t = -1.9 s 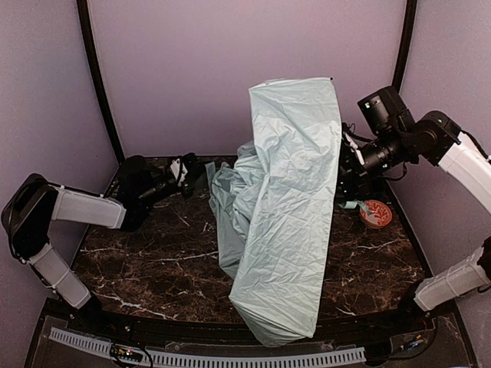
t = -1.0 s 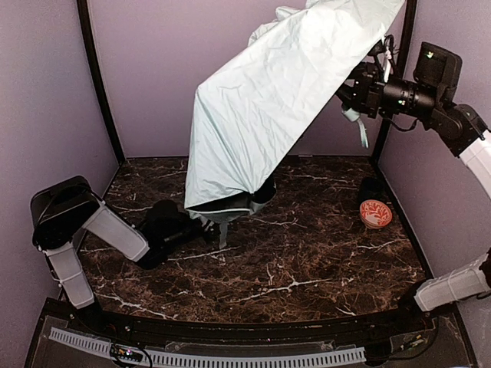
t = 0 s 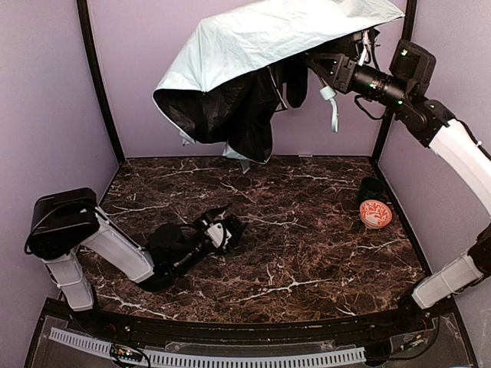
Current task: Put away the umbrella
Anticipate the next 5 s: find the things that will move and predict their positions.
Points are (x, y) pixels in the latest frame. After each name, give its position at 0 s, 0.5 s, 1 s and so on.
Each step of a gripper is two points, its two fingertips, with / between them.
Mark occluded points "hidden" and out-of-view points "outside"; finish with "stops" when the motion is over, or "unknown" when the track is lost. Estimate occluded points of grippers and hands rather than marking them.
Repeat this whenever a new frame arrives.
mint green folding umbrella: (265, 69) (285, 98) (288, 122) (263, 162) (252, 220) (257, 238) (260, 237) (265, 236) stops
left gripper: (229, 205)/(246, 225) (202, 183)/(217, 204) (195, 179)/(209, 187) (222, 233)/(226, 250) (227, 252)/(228, 268) (244, 249)/(235, 272) (251, 248)/(240, 273) (265, 246)/(254, 264) (260, 247)/(257, 251) (254, 243)/(250, 246) (251, 246)/(248, 249)
right gripper: (306, 56)/(308, 64) (323, 75)/(322, 83) (325, 107)/(326, 115) (297, 140)/(298, 147) (272, 199)/(276, 205) (266, 214)/(271, 219) (282, 214)/(291, 220) (299, 242)/(305, 248) (298, 257)/(302, 261) (290, 254)/(294, 259) (282, 228)/(285, 232)

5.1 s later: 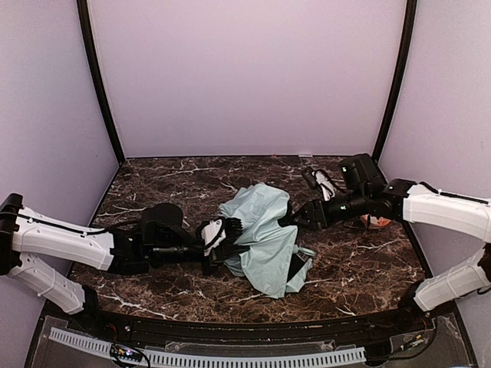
mint green folding umbrella: (265, 238) (267, 234) (267, 234) (268, 237) (268, 238) (269, 243) (278, 248) (277, 244) (270, 190) (267, 182) (261, 175)
left gripper: (250, 247)/(248, 250) (256, 253)/(258, 256) (240, 249)/(237, 267) (229, 238)/(225, 258) (229, 239)/(226, 251) (232, 242)/(230, 251) (246, 244)/(241, 255) (240, 241)/(236, 253) (229, 230)/(236, 245) (237, 239)/(237, 256) (258, 243)/(261, 256)
right gripper: (280, 220)/(283, 225) (290, 219)/(295, 225) (299, 196)/(306, 205) (292, 198)/(300, 206) (282, 221)/(289, 227) (281, 224)/(286, 229) (290, 222)/(292, 229) (291, 224)/(292, 231) (297, 174)/(297, 182) (296, 154)/(296, 162) (293, 146)/(293, 154)

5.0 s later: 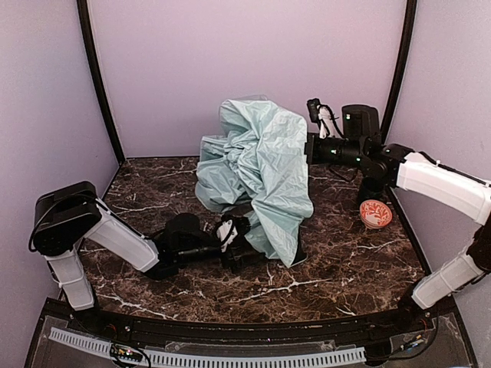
mint green folding umbrella: (261, 175) (258, 160) (262, 176) (266, 204) (268, 222) (271, 231) (274, 240) (269, 244) (267, 247) stops
left gripper: (259, 243)/(262, 256) (267, 231)/(271, 239) (263, 223)/(264, 229) (252, 220)/(253, 225) (242, 215)/(243, 220) (234, 208)/(234, 214) (225, 202)/(225, 208) (214, 186)/(224, 198) (242, 212)/(253, 225) (256, 235)/(260, 252) (273, 260)/(273, 272)
right gripper: (292, 146)/(292, 153) (294, 134)/(294, 142) (297, 154)/(297, 162) (301, 196)/(301, 204) (302, 220)/(303, 228) (300, 231)/(302, 239) (299, 243)/(301, 250) (293, 243)/(295, 251) (291, 239)/(295, 246) (291, 232)/(295, 238) (288, 252)/(291, 256)

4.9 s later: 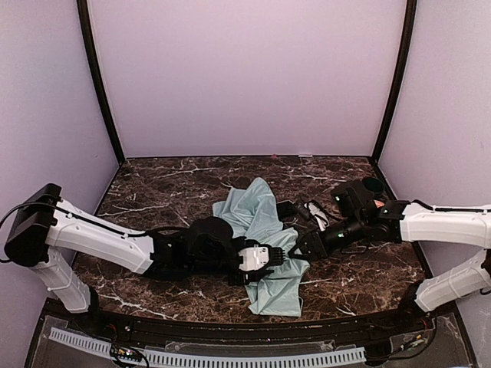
mint green folding umbrella: (264, 248) (263, 248) (260, 251) (257, 255) (253, 259) (253, 259) (253, 259) (253, 258) (253, 256) (252, 259) (250, 259)
left gripper: (274, 259)/(274, 271) (268, 265)/(265, 275) (260, 263)/(255, 273) (251, 258)/(245, 270) (243, 252)/(235, 267) (245, 270)/(239, 284) (248, 288)/(243, 302) (250, 296)/(245, 308) (251, 301)/(245, 309) (237, 278)/(233, 292) (216, 247)/(223, 261)
right gripper: (288, 253)/(291, 257) (287, 245)/(290, 249) (276, 240)/(279, 244) (261, 235)/(266, 240) (247, 231)/(253, 235) (245, 230)/(251, 235) (244, 230)/(250, 235) (244, 228)/(252, 233) (245, 225)/(255, 231) (248, 204)/(270, 219) (244, 255)/(274, 260)

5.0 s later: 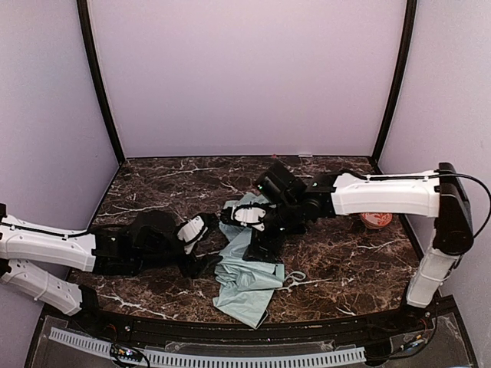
mint green folding umbrella: (250, 259) (248, 260) (249, 254) (261, 242) (265, 235) (265, 234) (264, 236) (266, 231) (276, 224) (281, 216) (282, 216)
left gripper: (214, 245)/(222, 258) (207, 241)/(214, 253) (203, 234)/(211, 246) (206, 234)/(214, 246) (222, 251)/(225, 266) (223, 250)/(224, 265) (209, 232)/(214, 245) (203, 229)/(209, 241) (207, 231)/(213, 243) (220, 233)/(226, 244) (225, 233)/(230, 245)
right gripper: (243, 258)/(275, 263) (241, 273)/(268, 278) (244, 267)/(269, 272) (257, 235)/(280, 244) (258, 226)/(282, 236) (249, 234)/(272, 246) (239, 250)/(260, 263) (240, 246)/(258, 258) (259, 217)/(276, 230) (270, 197)/(286, 211) (264, 203)/(281, 215)

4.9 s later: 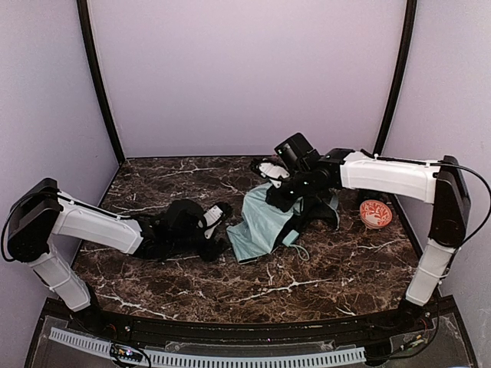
mint green folding umbrella: (282, 215) (281, 216) (282, 214) (283, 206) (294, 179) (319, 141) (291, 180) (254, 233) (252, 241) stops
left gripper: (226, 233)/(230, 245) (221, 233)/(226, 245) (218, 234)/(223, 246) (218, 233)/(223, 245) (217, 233)/(223, 245) (212, 232)/(219, 244) (205, 228)/(212, 241) (196, 223)/(206, 236) stops
right gripper: (267, 199)/(285, 212) (252, 219)/(265, 233) (254, 219)/(266, 232) (261, 212)/(274, 225) (273, 188)/(288, 201) (285, 164)/(300, 178) (268, 213)/(286, 221) (249, 264)/(271, 270) (245, 269)/(272, 273) (242, 234)/(268, 245) (240, 215)/(265, 230)

